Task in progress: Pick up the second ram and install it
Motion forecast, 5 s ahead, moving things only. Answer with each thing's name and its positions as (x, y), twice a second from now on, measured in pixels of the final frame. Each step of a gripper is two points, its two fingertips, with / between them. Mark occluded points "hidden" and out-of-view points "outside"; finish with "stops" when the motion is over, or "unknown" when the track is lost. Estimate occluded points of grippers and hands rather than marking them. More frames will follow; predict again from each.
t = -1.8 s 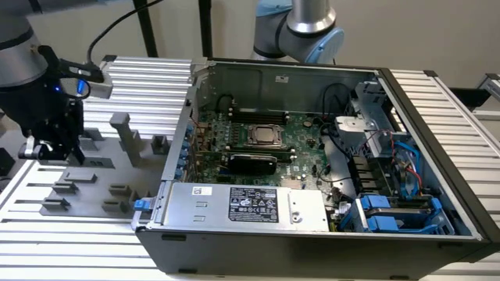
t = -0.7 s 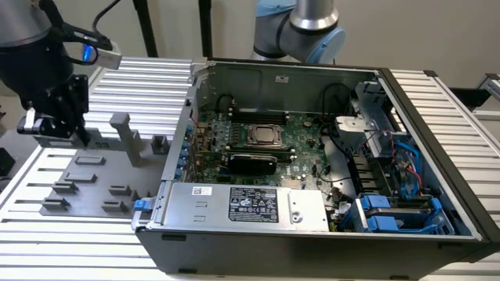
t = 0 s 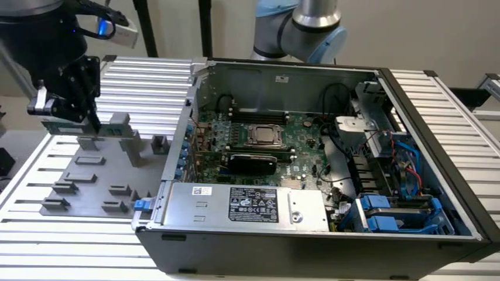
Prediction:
green RAM stick: (87, 129) (98, 119) (110, 110) (124, 104) (139, 98) (153, 92) (171, 92) (188, 94) (206, 96) (223, 98) (237, 100)
gripper: (95, 131)/(95, 131) (105, 120)/(105, 120) (115, 109)/(115, 109) (127, 98)/(127, 98) (143, 93)/(143, 93) (160, 93)/(160, 93) (177, 94)/(177, 94) (195, 96)/(195, 96) (212, 98)/(212, 98) (228, 100)/(228, 100) (243, 102)/(243, 102)

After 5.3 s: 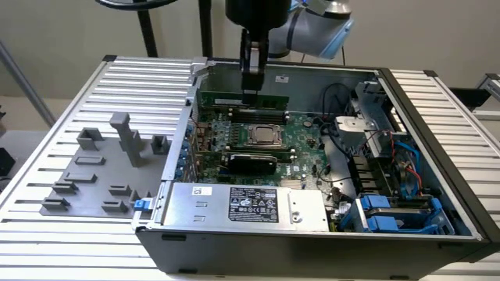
green RAM stick: (245, 101) (252, 101) (257, 100) (259, 98) (262, 97) (264, 95) (266, 96) (268, 97) stops
gripper: (250, 102)/(250, 102) (257, 102)/(257, 102) (262, 101)/(262, 101) (264, 100)/(264, 100) (266, 98)/(266, 98) (267, 97)/(267, 97) (269, 97)/(269, 97) stops

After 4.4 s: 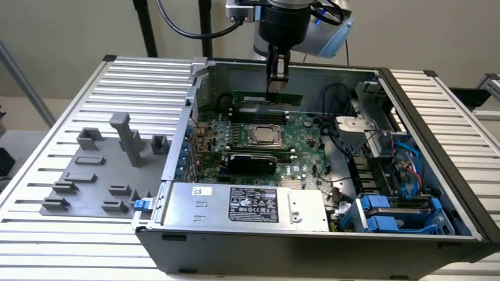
green RAM stick: (268, 98) (267, 99) (267, 100) (265, 103) (264, 107) (263, 111) (263, 115) (262, 119) (262, 123) (262, 128) (262, 132)
gripper: (271, 99)/(271, 99) (271, 99)/(271, 99) (270, 101)/(270, 101) (269, 105)/(269, 105) (268, 108)/(268, 108) (267, 112)/(267, 112) (266, 116)/(266, 116) (266, 120)/(266, 120) (266, 124)/(266, 124) (266, 129)/(266, 129) (266, 132)/(266, 132)

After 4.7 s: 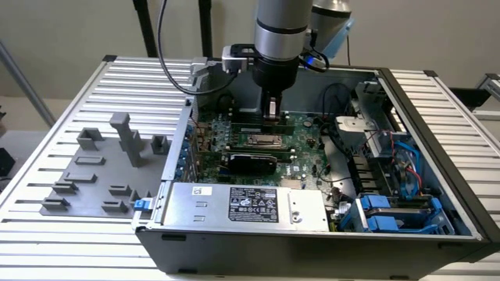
green RAM stick: (262, 130) (262, 133) (262, 137) (262, 140) (262, 144) stops
gripper: (266, 130)/(266, 130) (266, 134)/(266, 134) (266, 137)/(266, 137) (266, 141)/(266, 141) (266, 144)/(266, 144) stops

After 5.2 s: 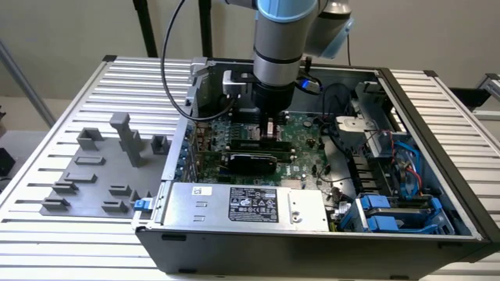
gripper: (264, 145)/(264, 145) (264, 146)/(264, 146) (264, 146)/(264, 146) (264, 147)/(264, 147) (264, 148)/(264, 148) (264, 130)/(265, 159) (265, 126)/(266, 155) (265, 129)/(266, 145) (265, 139)/(265, 139) stops

